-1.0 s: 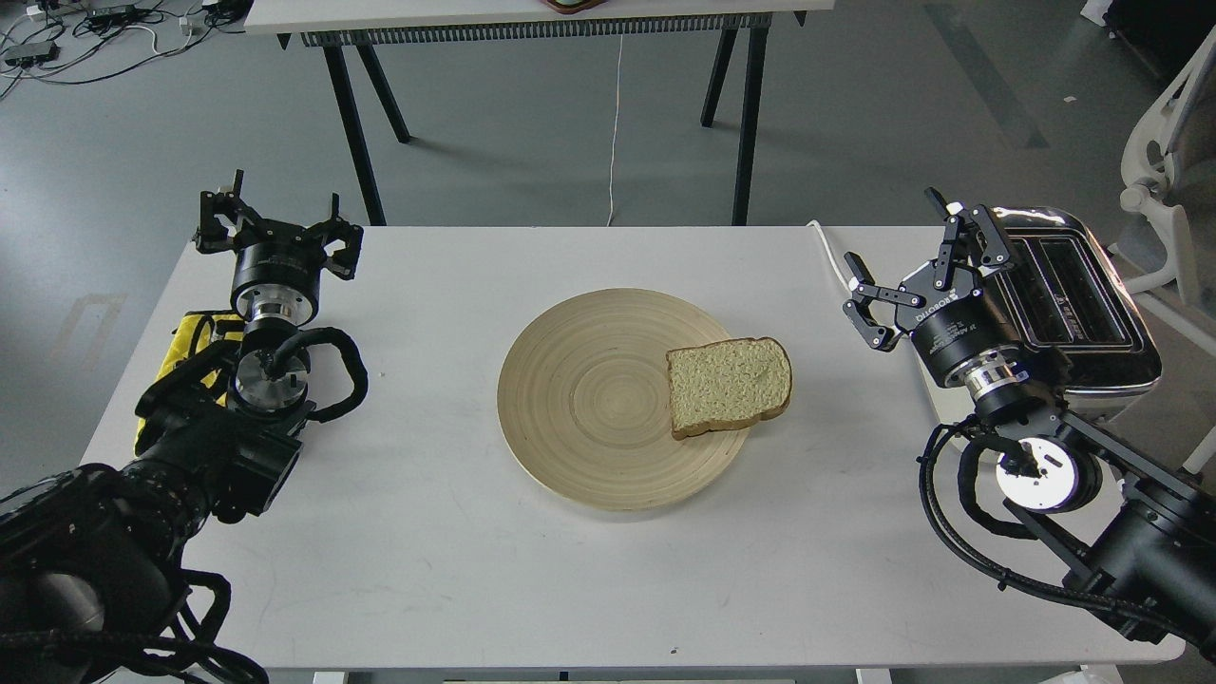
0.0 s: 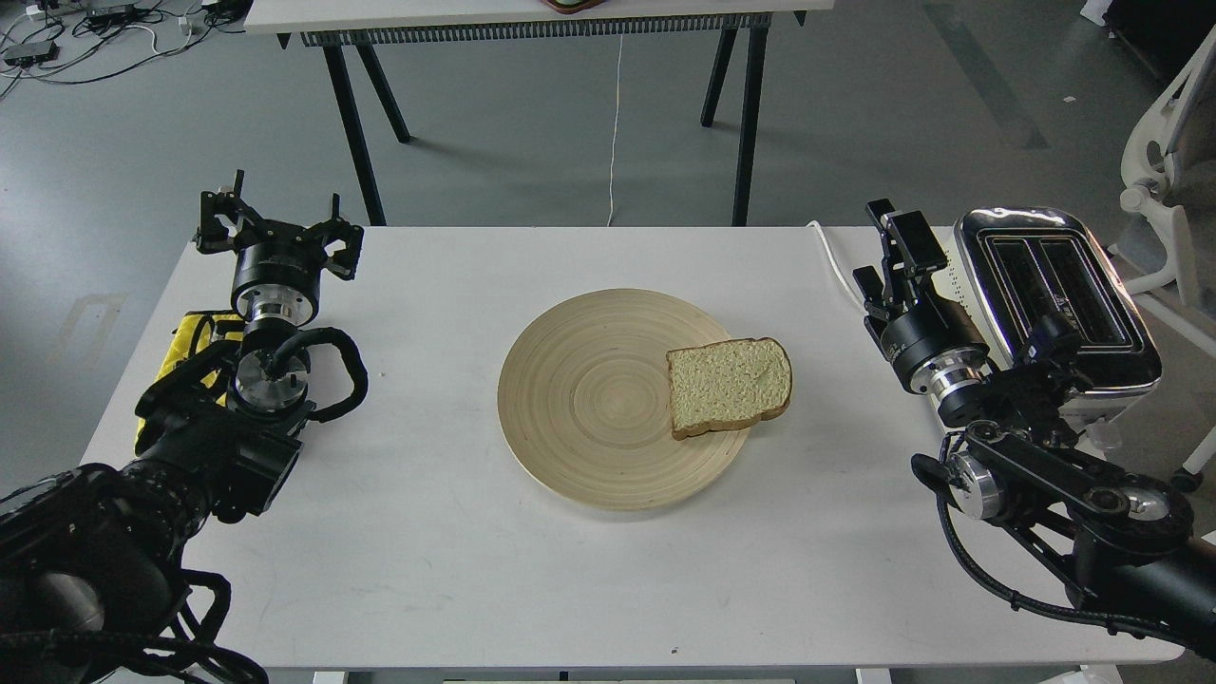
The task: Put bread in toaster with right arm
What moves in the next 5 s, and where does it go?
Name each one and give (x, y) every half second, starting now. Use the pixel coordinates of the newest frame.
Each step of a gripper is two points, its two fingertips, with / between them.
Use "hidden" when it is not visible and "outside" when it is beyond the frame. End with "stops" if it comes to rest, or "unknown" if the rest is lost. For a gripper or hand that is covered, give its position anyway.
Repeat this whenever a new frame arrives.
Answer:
slice of bread: (728, 386) (728, 386) (720, 384) (769, 331) (933, 178) (1122, 59) (1118, 178) (1092, 235) (1082, 263) (1062, 282) (1042, 290)
robot's right gripper: (866, 223)/(868, 278) (785, 336)/(817, 372) (760, 363)/(772, 375) (772, 364)/(772, 364) (893, 167)/(893, 167) outside (1192, 154)/(1192, 154) (1169, 206)/(1169, 206) (1155, 237)/(1155, 237) (1066, 277)/(1088, 282) (1121, 184)/(1182, 201)

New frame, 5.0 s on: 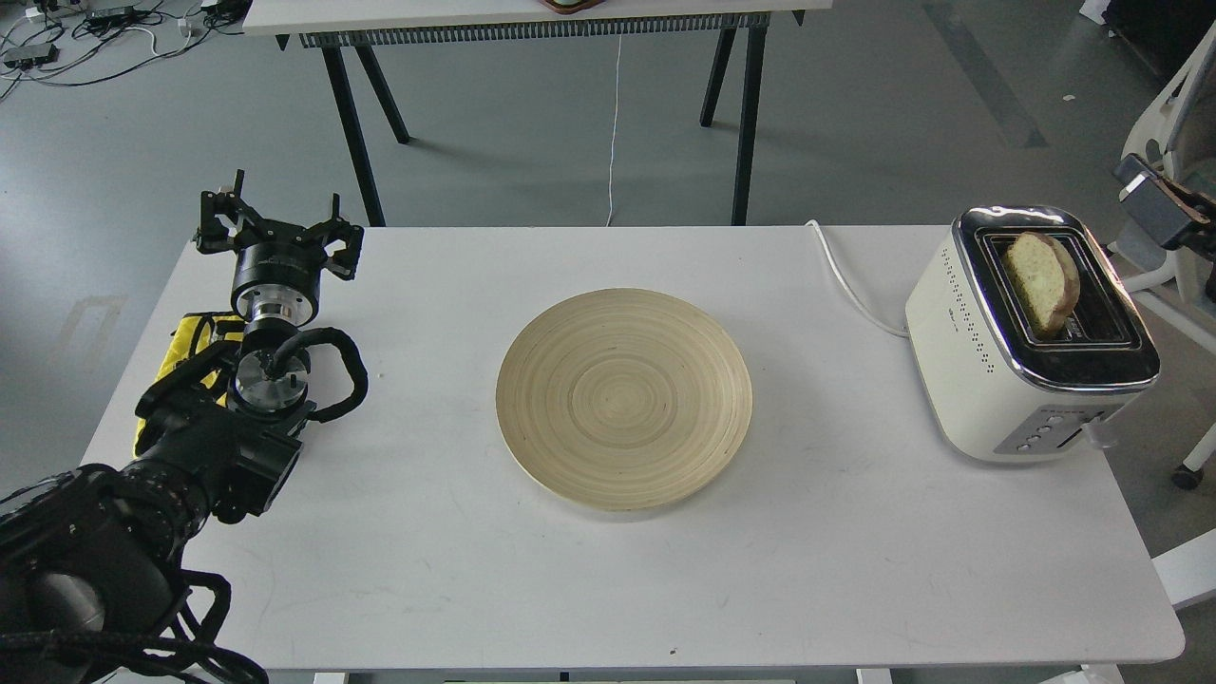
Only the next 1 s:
robot's right gripper: (1129, 172)/(1191, 189) (997, 91)/(995, 158) (902, 163)/(844, 228)

